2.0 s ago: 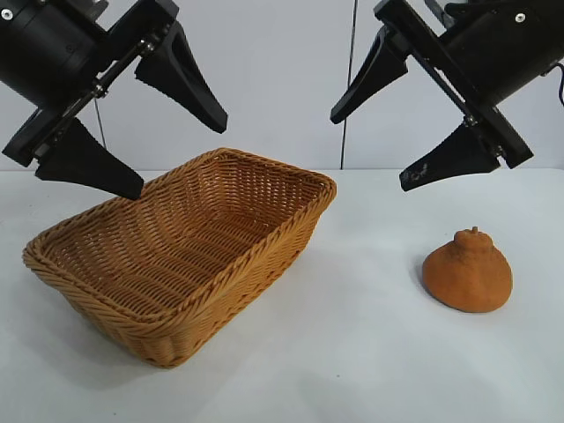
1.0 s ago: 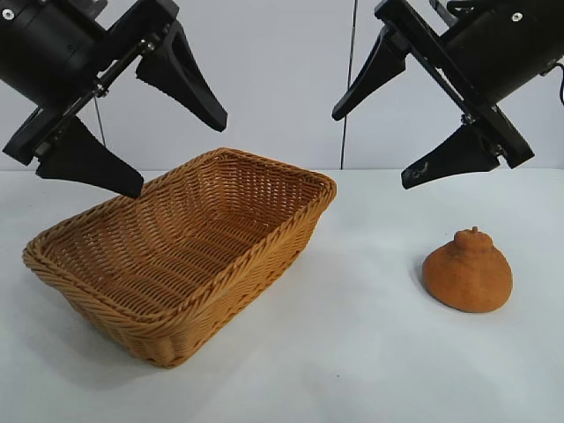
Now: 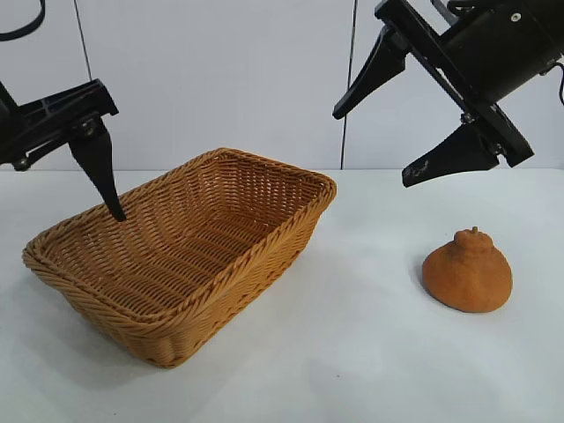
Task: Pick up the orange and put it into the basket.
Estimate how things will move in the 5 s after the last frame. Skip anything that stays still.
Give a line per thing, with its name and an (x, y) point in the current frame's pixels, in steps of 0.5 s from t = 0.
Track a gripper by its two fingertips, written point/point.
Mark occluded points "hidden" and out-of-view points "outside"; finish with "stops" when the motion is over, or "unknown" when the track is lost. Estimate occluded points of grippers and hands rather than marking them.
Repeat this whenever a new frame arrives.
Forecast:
brown wicker basket: (180, 253) (180, 253) (180, 253) (187, 253) (193, 219) (195, 217) (202, 254) (226, 252) (235, 260) stops
robot's left gripper: (17, 287)/(102, 238) (25, 312)/(98, 265) (63, 347)/(126, 301) (95, 337)/(104, 330) (87, 265)/(94, 260) (75, 233)/(82, 229) (92, 257)/(99, 255) (128, 268)/(135, 266) (107, 283)/(151, 271) (58, 209)/(113, 196) outside

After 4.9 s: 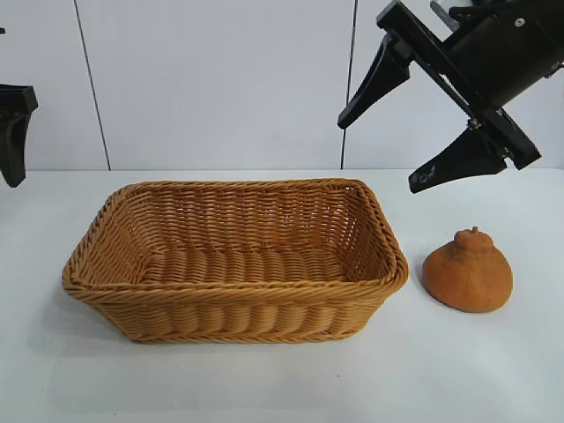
orange with knobby top: (467, 271) (467, 271) (467, 271) (467, 271) (467, 271) (467, 271) (467, 271) (466, 271) (467, 250) (473, 184) (437, 132)
robot's right gripper: (355, 150)/(399, 188) (357, 152)/(401, 189) (357, 154)/(401, 191) (357, 155)/(401, 192) (387, 135)/(437, 162) (503, 149)/(559, 165) (495, 186)/(550, 202) (465, 263)/(515, 280) (467, 278)/(489, 286) (485, 201)/(489, 202) (421, 137)/(424, 139)

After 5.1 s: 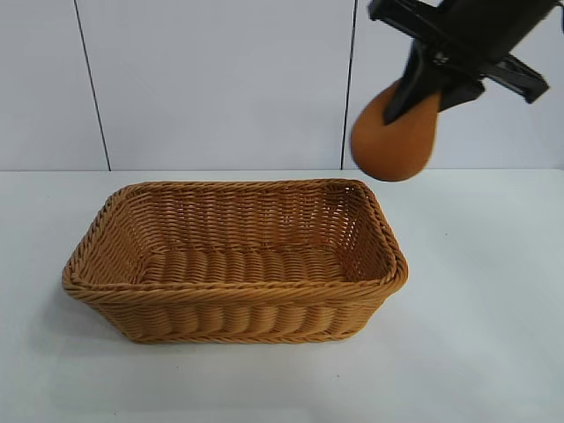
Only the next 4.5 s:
orange with knobby top: (396, 130) (323, 188) (251, 245) (257, 259) stops
robot's right gripper: (373, 134)/(377, 136) (247, 196)/(251, 197) (243, 249)/(258, 253) (224, 236)/(281, 249) (310, 173)/(368, 167) (464, 150)/(524, 151) (547, 196)/outside outside outside outside

